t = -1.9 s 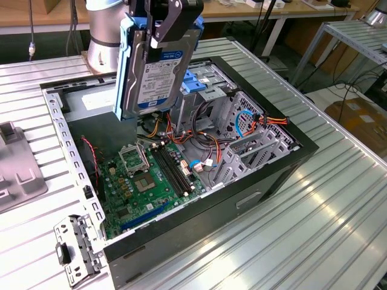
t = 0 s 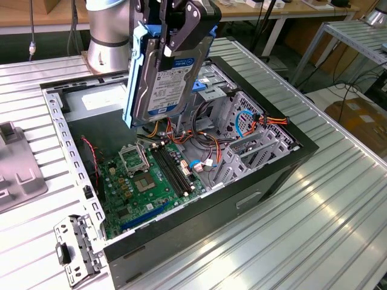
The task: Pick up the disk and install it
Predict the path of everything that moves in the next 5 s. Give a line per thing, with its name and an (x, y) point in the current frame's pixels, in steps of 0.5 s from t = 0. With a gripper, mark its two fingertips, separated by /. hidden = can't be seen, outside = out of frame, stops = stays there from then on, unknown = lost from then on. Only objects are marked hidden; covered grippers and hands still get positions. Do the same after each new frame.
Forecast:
hard disk in blue caddy: (167, 74) (170, 77) (174, 79) (177, 81) (180, 83) (184, 86) (188, 89) (190, 90) (194, 92) (202, 94) (207, 95)
gripper: (156, 59)/(167, 71) (159, 61)/(170, 73) (162, 62)/(173, 75) (165, 64)/(176, 77) (169, 67)/(181, 80) (173, 69)/(184, 83) (178, 73)/(190, 86) (180, 74)/(191, 87) (185, 74)/(196, 88) (193, 77)/(204, 90) (198, 81)/(210, 95)

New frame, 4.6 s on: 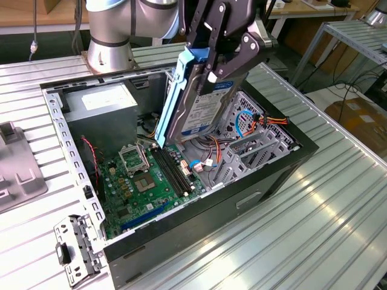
hard disk in blue caddy: (203, 95) (208, 95) (213, 95) (218, 95) (220, 96) (221, 97) (223, 97) (224, 98) (226, 98) stops
gripper: (194, 77)/(205, 91) (198, 81)/(210, 95) (200, 81)/(212, 95) (209, 79)/(221, 92) (209, 79)/(221, 92) (210, 80)/(222, 93) (213, 80)/(225, 94) (214, 80)/(226, 94) (216, 81)/(228, 94) stops

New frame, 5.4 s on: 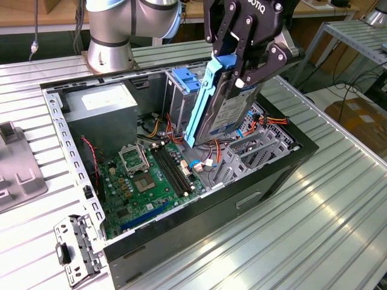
hard disk in blue caddy: (230, 98) (234, 97) (236, 100) (237, 104) (248, 106) (259, 107) (268, 108) (273, 108) (279, 107) (284, 107) (290, 107)
gripper: (220, 81)/(232, 94) (223, 80)/(235, 93) (226, 81)/(238, 94) (225, 85)/(237, 98) (246, 89)/(258, 103) (253, 89)/(266, 102) (260, 89)/(273, 102) (265, 88)/(278, 101) (271, 88)/(284, 101) (278, 88)/(290, 100) (283, 87)/(296, 100)

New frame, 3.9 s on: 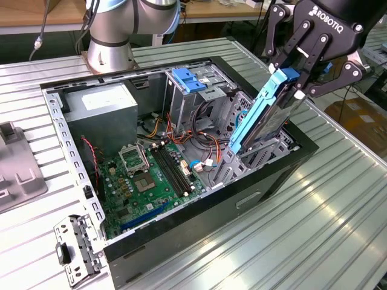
hard disk in blue caddy: (278, 108) (283, 107) (289, 107) (294, 106) (299, 106) (304, 105) (309, 104) (312, 103) (315, 103) (319, 102) (320, 101)
gripper: (270, 88)/(283, 101) (276, 88)/(289, 100) (282, 88)/(294, 100) (288, 87)/(301, 99) (294, 85)/(307, 98) (298, 85)/(311, 97) (304, 84)/(316, 96) (308, 83)/(320, 95) (313, 82)/(326, 94) (316, 81)/(328, 93) (317, 81)/(329, 93)

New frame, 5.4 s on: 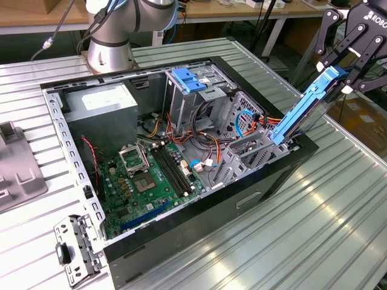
hard disk in blue caddy: (320, 101) (319, 101) (318, 100) (316, 100) (313, 100) (310, 100) (307, 101) (304, 101) (301, 102) (298, 102) (297, 103)
gripper: (317, 81)/(329, 93) (317, 81)/(329, 93) (315, 80)/(328, 92) (312, 80)/(325, 92) (310, 81)/(323, 92) (307, 81)/(319, 93) (304, 81)/(316, 93) (298, 80)/(311, 92) (295, 82)/(307, 93) (293, 83)/(305, 95) (292, 84)/(304, 96)

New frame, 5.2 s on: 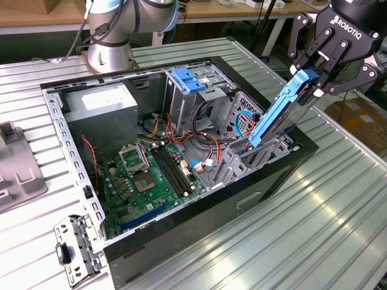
hard disk in blue caddy: (296, 104) (294, 105) (291, 108) (289, 109) (287, 110) (284, 112) (281, 114) (278, 114) (277, 113) stops
gripper: (292, 85)/(304, 96) (290, 87)/(302, 98) (288, 88)/(300, 100) (285, 90)/(297, 102) (283, 91)/(295, 103) (280, 94)/(291, 105) (277, 95)/(288, 107) (274, 97)/(285, 109) (271, 95)/(282, 107) stops

